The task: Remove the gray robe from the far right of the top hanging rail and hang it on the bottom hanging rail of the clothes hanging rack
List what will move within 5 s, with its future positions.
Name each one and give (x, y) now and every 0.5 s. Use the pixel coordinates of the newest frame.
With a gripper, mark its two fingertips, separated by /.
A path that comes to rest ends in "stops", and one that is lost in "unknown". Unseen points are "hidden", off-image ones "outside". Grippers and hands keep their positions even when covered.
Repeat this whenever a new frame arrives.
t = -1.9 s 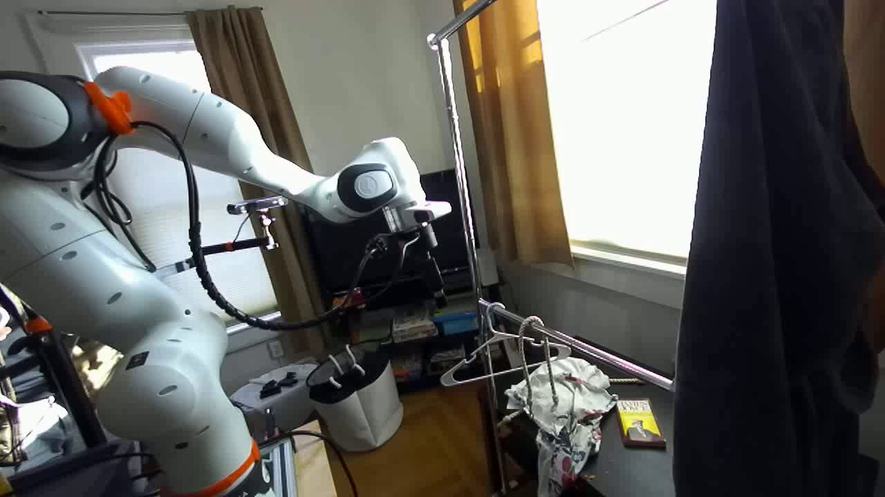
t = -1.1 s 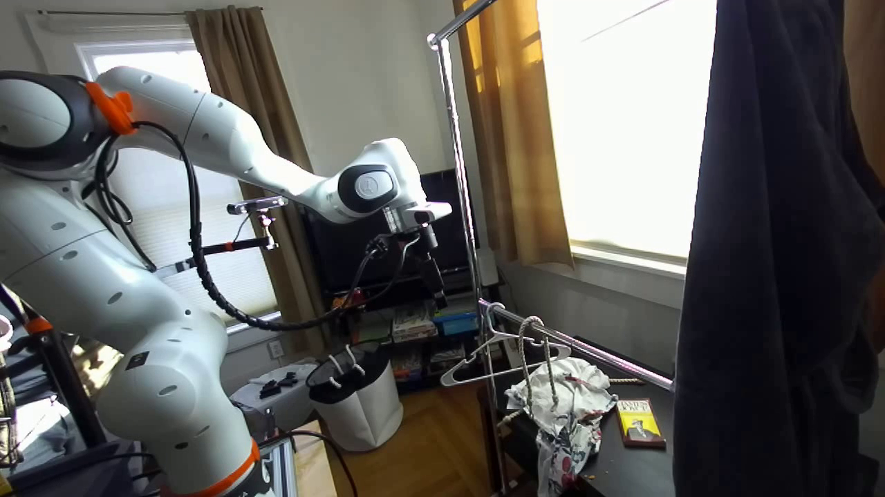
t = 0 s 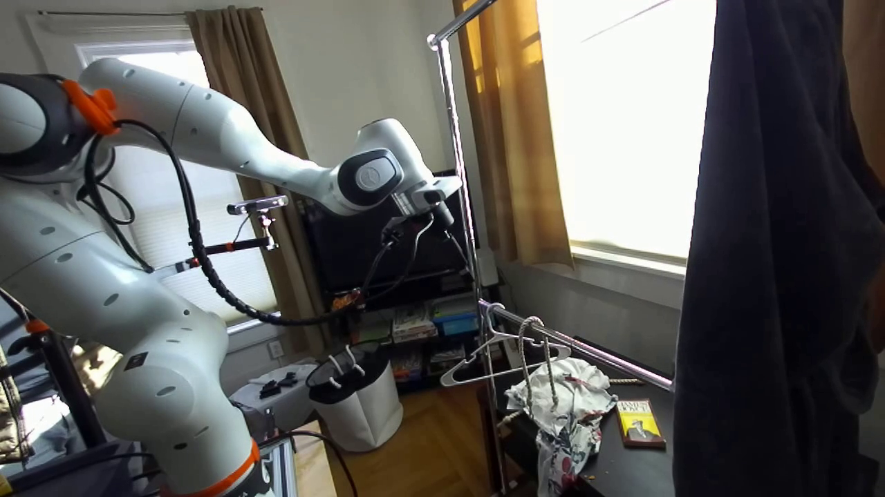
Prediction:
gripper: (471, 283)/(462, 271) (473, 281)/(464, 270) (483, 266)/(471, 257) (518, 173)/(493, 175) (514, 118)/(490, 123) outside outside outside outside outside outside

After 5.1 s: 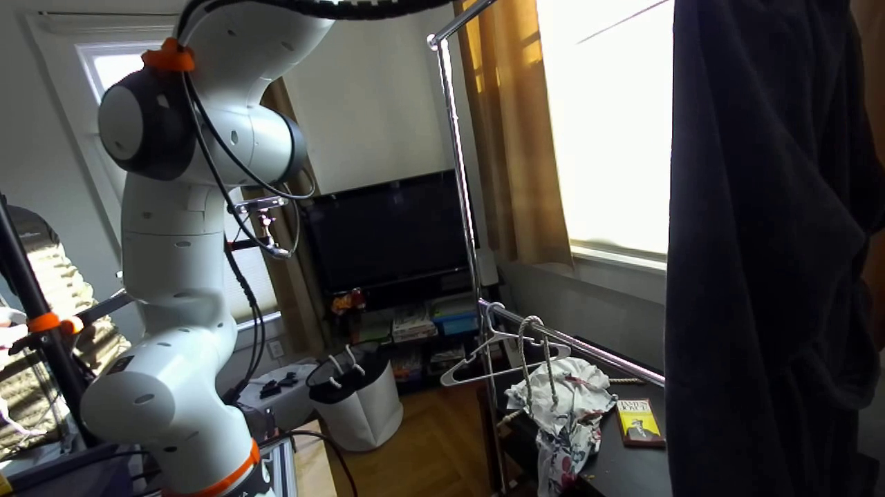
dark gray hooded robe: (770, 253) (759, 254) (765, 254) (749, 251) (732, 251) (727, 253) (728, 259) (681, 275) (595, 306) (589, 352) (534, 402)
gripper: outside outside outside outside outside outside outside outside (592, 73)/(584, 74) (600, 163)/(592, 162) (527, 304)/(521, 301)

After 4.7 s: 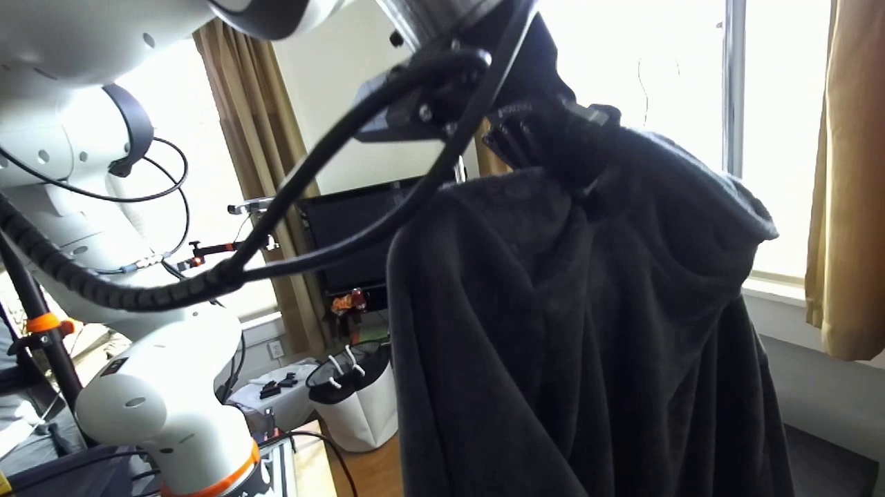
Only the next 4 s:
dark gray hooded robe: (581, 380) (510, 413) (471, 437) (482, 447) (510, 460) (530, 466) (552, 474) (572, 478) (592, 479)
gripper: (590, 212)/(582, 211) (487, 324)/(482, 321) (447, 323)/(443, 320) (462, 344)/(458, 340) (491, 372)/(487, 368) (507, 376)/(503, 373) (547, 393)/(545, 390) (564, 418)/(562, 414) (575, 430)/(561, 411)

